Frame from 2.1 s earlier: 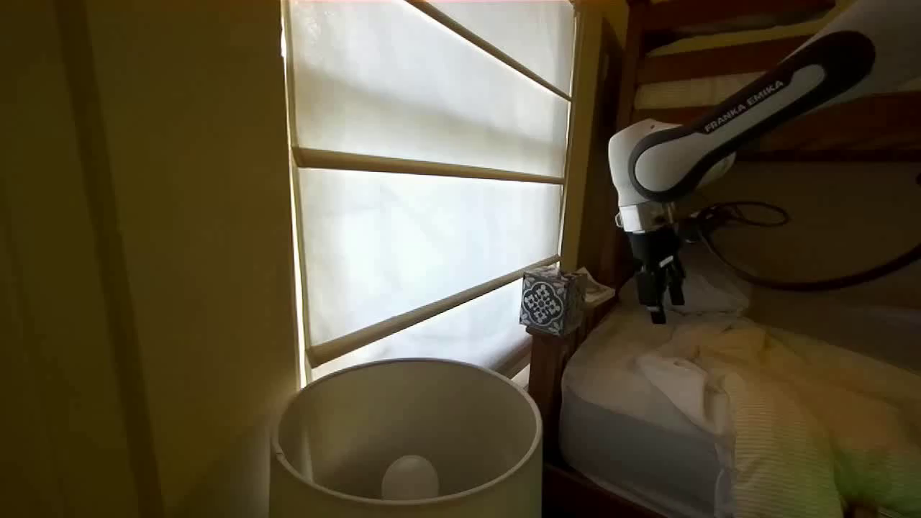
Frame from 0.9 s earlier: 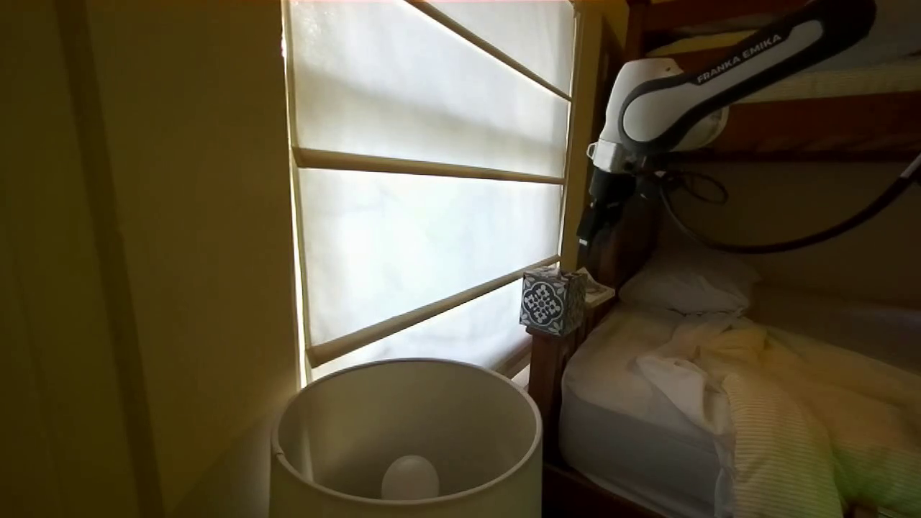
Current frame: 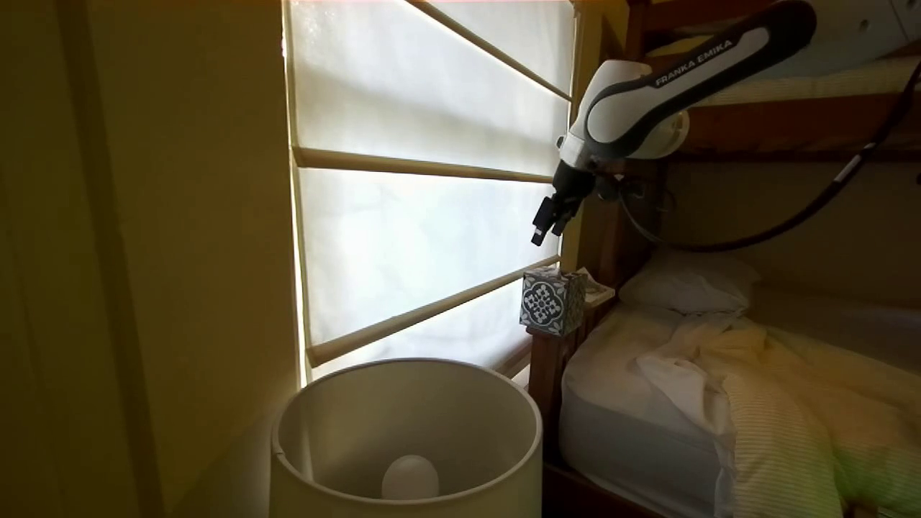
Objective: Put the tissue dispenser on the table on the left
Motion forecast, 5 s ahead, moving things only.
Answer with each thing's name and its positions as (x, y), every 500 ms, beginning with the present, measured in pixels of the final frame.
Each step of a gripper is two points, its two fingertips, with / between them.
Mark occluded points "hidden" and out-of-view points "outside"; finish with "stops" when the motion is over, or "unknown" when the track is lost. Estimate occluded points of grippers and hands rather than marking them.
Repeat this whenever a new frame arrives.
patterned tissue box: (553, 301) (553, 301) (553, 301) (553, 301) (551, 301) (544, 302) (546, 302) (574, 286) (582, 297) (572, 331) (562, 365)
gripper: (555, 235)/(537, 244) (545, 255)/(527, 266) (544, 264)/(527, 276) (548, 269)/(531, 282) (547, 273)/(529, 286) (537, 282)/(528, 289) (536, 284)/(534, 286) (559, 263)/(559, 264) (592, 267)/(592, 267) (582, 325)/(583, 326) (571, 358)/(572, 359)

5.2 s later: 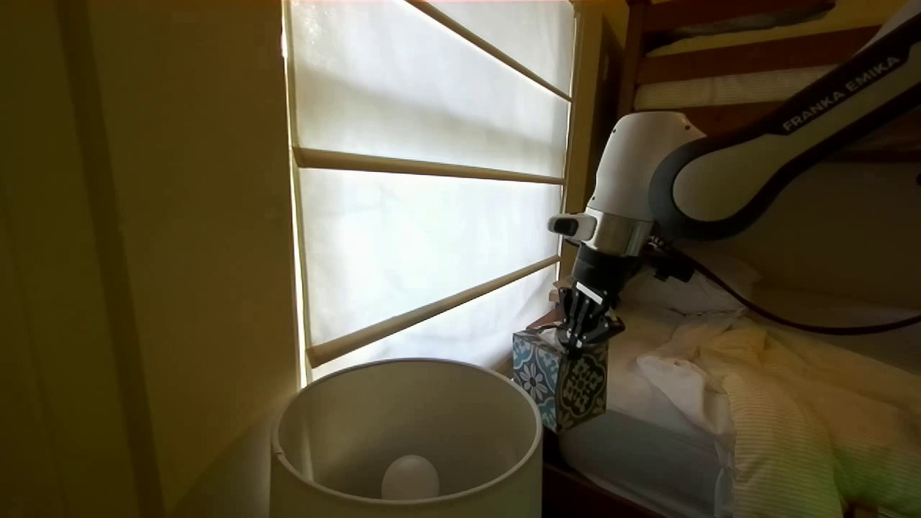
patterned tissue box: (558, 378) (544, 397) (531, 423) (523, 441) (534, 478) (533, 487) (532, 497) (534, 508) (538, 515) hidden hidden
gripper: (571, 356)/(572, 357) (555, 371)/(556, 372) (529, 394)/(529, 395) (512, 409)/(512, 410) (521, 445)/(521, 446) (559, 474)/(558, 475) (537, 464)/(536, 464) (511, 471)/(510, 471) (523, 508)/(522, 508) (520, 516)/(518, 516) (505, 511)/(504, 511)

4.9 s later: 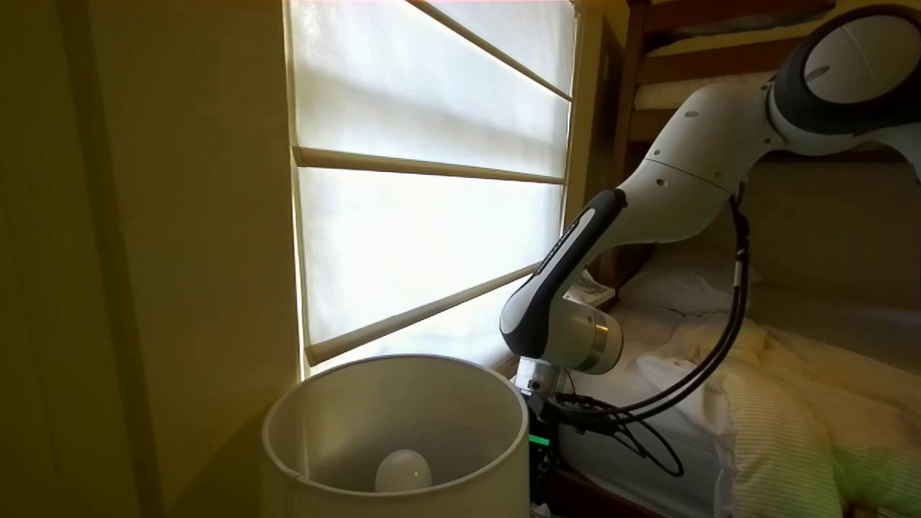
lamp with white shade: (396, 443) (396, 443) (396, 443) (396, 443) (394, 443) (390, 444) (382, 446) (377, 446) (378, 446) (381, 446) (387, 446)
gripper: (515, 513)/(513, 513) outside outside outside outside outside outside outside outside outside (546, 515)/(504, 513)

